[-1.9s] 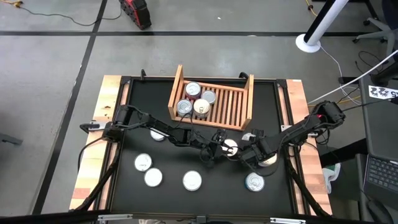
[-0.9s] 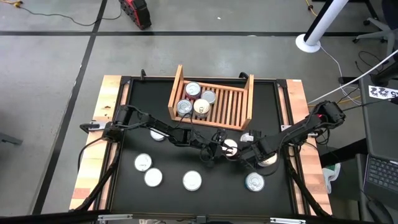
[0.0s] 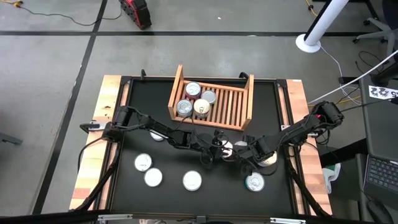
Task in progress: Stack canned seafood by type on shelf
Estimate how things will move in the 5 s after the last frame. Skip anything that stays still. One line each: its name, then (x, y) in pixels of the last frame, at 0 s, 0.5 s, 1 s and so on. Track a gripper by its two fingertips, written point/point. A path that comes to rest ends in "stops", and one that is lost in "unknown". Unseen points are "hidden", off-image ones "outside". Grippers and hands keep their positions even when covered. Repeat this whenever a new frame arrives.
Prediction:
small silver can: (241, 147) (234, 151) (228, 151) (226, 151) (225, 151) stops
gold-lidded can with pink label: (225, 150) (220, 148) (213, 147) (210, 147) (208, 147) stops
left gripper: (227, 141)/(222, 159) (222, 141)/(217, 158) (218, 140)/(213, 158) (216, 141)/(211, 160) (216, 142)/(210, 162) (215, 142)/(209, 163) (215, 142)/(209, 163) (215, 141)/(209, 163) (218, 143)/(211, 163) (221, 144)/(214, 163) (222, 144)/(216, 162)
right gripper: (237, 141)/(242, 155) (231, 144)/(235, 159) (226, 144)/(229, 159) (224, 144)/(227, 159) (222, 144)/(225, 159) stops

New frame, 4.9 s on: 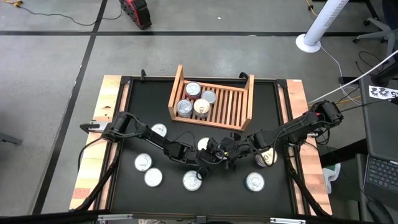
small silver can: (223, 151) (223, 151) (223, 151) (224, 149) (225, 145) (226, 139) (226, 135) (226, 132) (226, 130) stops
left gripper: (222, 144)/(216, 162) (223, 144)/(217, 160) (224, 144)/(218, 159) (226, 142)/(220, 157) (226, 138)/(222, 153) (226, 132)/(223, 147) (226, 128)/(223, 143) (226, 126)/(223, 140) (225, 124)/(222, 138) stops
right gripper: (220, 144)/(223, 159) (220, 143)/(223, 160) (221, 141)/(224, 161) (226, 137)/(230, 159) (232, 132)/(235, 155) (236, 128)/(238, 150) (237, 125)/(238, 147) (237, 122)/(236, 144) (233, 122)/(235, 143) (229, 121)/(233, 142) (225, 121)/(230, 139)

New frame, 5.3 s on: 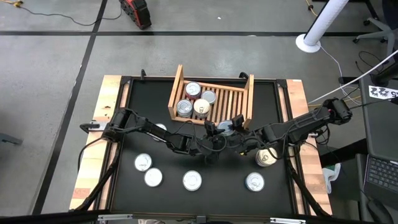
small silver can: (226, 128) (226, 128) (224, 124) (219, 104) (215, 94) (213, 90) (211, 92) (209, 94) stops
left gripper: (225, 122)/(222, 136) (225, 120)/(221, 139) (216, 123)/(218, 139) (198, 127)/(199, 144) (191, 127)/(190, 146) (188, 127)/(185, 147) stops
right gripper: (225, 121)/(229, 137) (225, 121)/(228, 136) (223, 118)/(226, 132) (221, 97)/(220, 112) (218, 88)/(216, 102) (215, 84)/(213, 98) (213, 85)/(211, 100) (212, 87)/(210, 102) (211, 87)/(209, 103) (211, 86)/(209, 105) (214, 87)/(211, 109)

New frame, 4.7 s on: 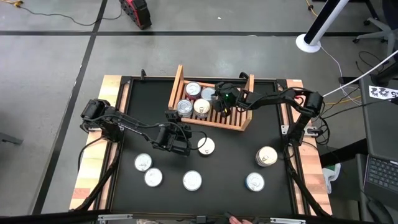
left gripper: (188, 127)/(186, 147) (189, 127)/(187, 147) (197, 132)/(194, 152) (206, 135)/(201, 156) (208, 135)/(203, 154) (210, 134)/(204, 151) stops
right gripper: (211, 85)/(209, 106) (216, 89)/(213, 110) (217, 109)/(216, 130) (216, 129)/(219, 151) (214, 134)/(218, 155) (213, 138)/(218, 159) (211, 137)/(216, 158) (209, 134)/(213, 155) stops

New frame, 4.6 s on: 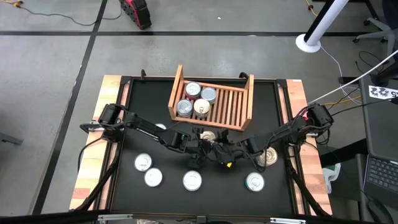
gold-lidded can with pink label: (208, 140) (208, 140) (209, 141) (210, 141) (210, 141) (211, 141) (212, 142) (211, 140) (207, 130) (204, 119) (202, 107)
left gripper: (210, 133)/(206, 149) (210, 133)/(207, 150) (211, 133)/(207, 150) (212, 134)/(208, 151) (212, 134)/(208, 151) (212, 133)/(209, 152) (213, 132)/(209, 153) (210, 129)/(206, 152) (197, 122)/(194, 146) (188, 118)/(185, 142) (186, 117)/(183, 141)
right gripper: (210, 134)/(211, 155) (210, 134)/(211, 155) (211, 134)/(211, 155) (211, 134)/(211, 155) (211, 133)/(211, 154) (212, 133)/(211, 153) (212, 134)/(212, 151) (211, 132)/(212, 149) (207, 122)/(208, 139) (204, 112)/(204, 128) (203, 99)/(202, 116)

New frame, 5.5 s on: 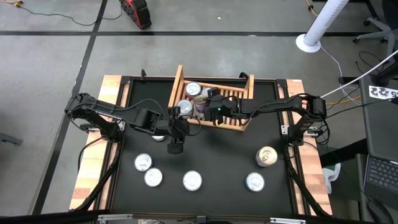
left gripper: (185, 117)/(182, 141) (185, 117)/(182, 141) (185, 117)/(182, 141) (185, 117)/(182, 141) (185, 117)/(182, 141) (185, 117)/(182, 141) (182, 125)/(177, 148) (175, 144)/(163, 166) (169, 160)/(153, 178) (164, 168)/(147, 184) (162, 172)/(145, 187)

